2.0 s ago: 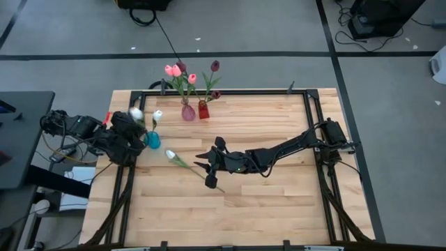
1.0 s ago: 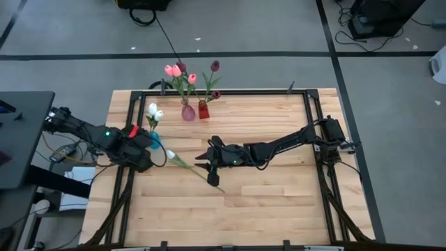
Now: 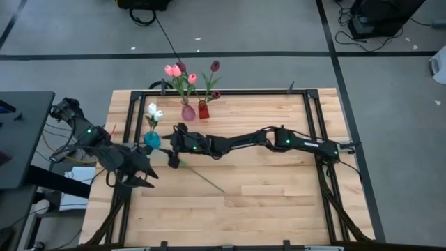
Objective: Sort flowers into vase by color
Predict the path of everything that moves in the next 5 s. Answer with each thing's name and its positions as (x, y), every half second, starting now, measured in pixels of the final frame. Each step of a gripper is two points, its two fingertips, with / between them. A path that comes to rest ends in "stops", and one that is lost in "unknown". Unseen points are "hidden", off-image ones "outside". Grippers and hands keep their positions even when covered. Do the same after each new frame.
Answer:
robot's left gripper: (158, 178)/(154, 187) (161, 173)/(158, 182) (161, 170)/(162, 178) (165, 164)/(170, 169) (161, 155)/(165, 158) (163, 159)/(164, 159) (155, 150)/(162, 151) (148, 148)/(162, 149) (144, 145)/(157, 146) (144, 143)/(157, 143) (150, 141)/(162, 142)
robot's right gripper: (159, 148)/(162, 137) (157, 146)/(162, 133) (175, 135)/(177, 124) (183, 115)/(185, 101) (196, 117)/(197, 103) (196, 113)/(196, 99) (198, 114)/(195, 101) (200, 119)/(196, 105) (202, 121)/(197, 108) stops

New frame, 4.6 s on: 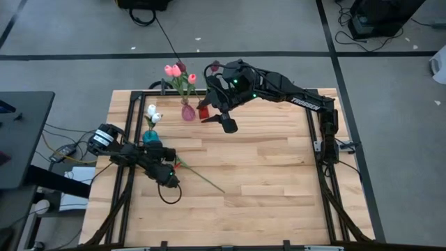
blue glass vase: (151, 139) (152, 137) (154, 134) (154, 133) stops
white tulip: (151, 119) (152, 115) (154, 111) (154, 110) (153, 109) (153, 109) (153, 109) (153, 109) (153, 109) (154, 109) (157, 108)
white tulip: (154, 125) (156, 119) (158, 114) stops
robot's left gripper: (146, 142)/(159, 143) (151, 141)/(163, 142) (156, 140)/(168, 141) (150, 139)/(161, 139) (146, 136)/(157, 137) (148, 139)/(159, 140) (147, 141)/(158, 142) (141, 141)/(158, 141) (147, 135)/(164, 135) (147, 132)/(163, 133) (152, 127)/(168, 130)
robot's right gripper: (201, 123)/(197, 109) (202, 123)/(198, 110) (202, 124)/(198, 110) (202, 124)/(197, 111) (203, 127)/(198, 114) (204, 126)/(199, 113) (205, 127)/(200, 114) (206, 128)/(200, 115) stops

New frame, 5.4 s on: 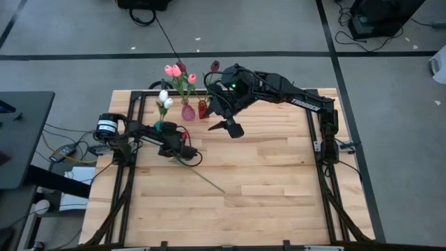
blue glass vase: (160, 130) (176, 130) (186, 130) (196, 131) (203, 131) stops
white tulip: (162, 107) (182, 109) (193, 112) (204, 115) (213, 117) stops
white tulip: (165, 112) (183, 114) (192, 118) (201, 121) (209, 124) stops
robot's left gripper: (156, 127)/(171, 130) (172, 125)/(187, 129) (195, 123)/(209, 130) (203, 123)/(216, 131) (197, 122)/(210, 133) (193, 130)/(204, 145) (194, 166)/(197, 183) (183, 190)/(181, 207) (188, 193)/(186, 211) (179, 176)/(178, 188) (186, 167)/(185, 177)
robot's right gripper: (208, 131)/(202, 118) (208, 131)/(202, 118) (208, 131)/(202, 118) (209, 131)/(203, 118) (211, 121)/(206, 108) (217, 113)/(214, 99) (211, 167)/(209, 152) (208, 185)/(211, 173) (217, 184)/(221, 175) (215, 191)/(219, 182) (212, 185)/(216, 176)

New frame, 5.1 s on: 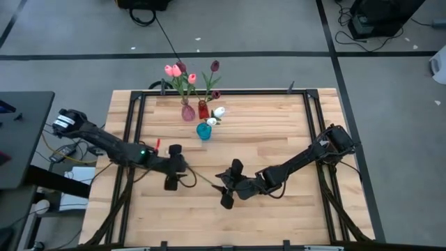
white tulip: (190, 168) (190, 169) (190, 170) (191, 171) (192, 171) (193, 171) (194, 170) (189, 164) (185, 158) (184, 155) (186, 148)
robot's left gripper: (188, 165)/(187, 175) (191, 162)/(189, 171) (190, 170)/(190, 171) (191, 172)/(191, 172) (197, 176)/(197, 176) (197, 176)/(197, 176) (202, 187)/(200, 193) (205, 179)/(204, 185) (199, 164)/(196, 171) (198, 157)/(196, 164) (199, 156)/(198, 158)
robot's right gripper: (212, 185)/(215, 176) (211, 184)/(215, 174) (209, 185)/(213, 175) (210, 187)/(214, 177) (215, 185)/(219, 175) (218, 181)/(218, 180) (218, 176)/(218, 175) (216, 170)/(216, 170) (216, 173)/(216, 173) (216, 174)/(216, 173) (213, 179)/(217, 171)

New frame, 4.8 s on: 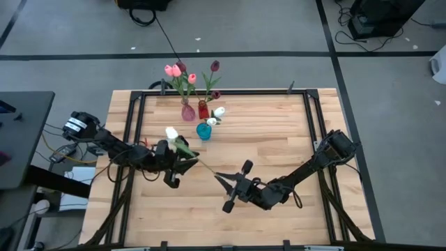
white tulip: (187, 151) (184, 144) (181, 137) (181, 129) (181, 121) (194, 124) (196, 126) stops
robot's left gripper: (199, 154)/(197, 160) (198, 154)/(198, 155) (190, 134)/(191, 135) (184, 123)/(185, 124) (188, 117)/(188, 118) (199, 119)/(199, 120) (198, 122)/(202, 133) (185, 131)/(187, 143) (185, 138)/(186, 149) (183, 137)/(184, 148) (177, 140)/(176, 152)
robot's right gripper: (215, 175)/(216, 172) (212, 181)/(219, 168) (222, 181)/(232, 169) (219, 183)/(227, 171) (217, 183)/(224, 170) (217, 183)/(224, 171) (215, 187)/(221, 173) (232, 161)/(235, 151) (252, 143)/(253, 135) (268, 138)/(268, 131) (273, 144)/(272, 136)

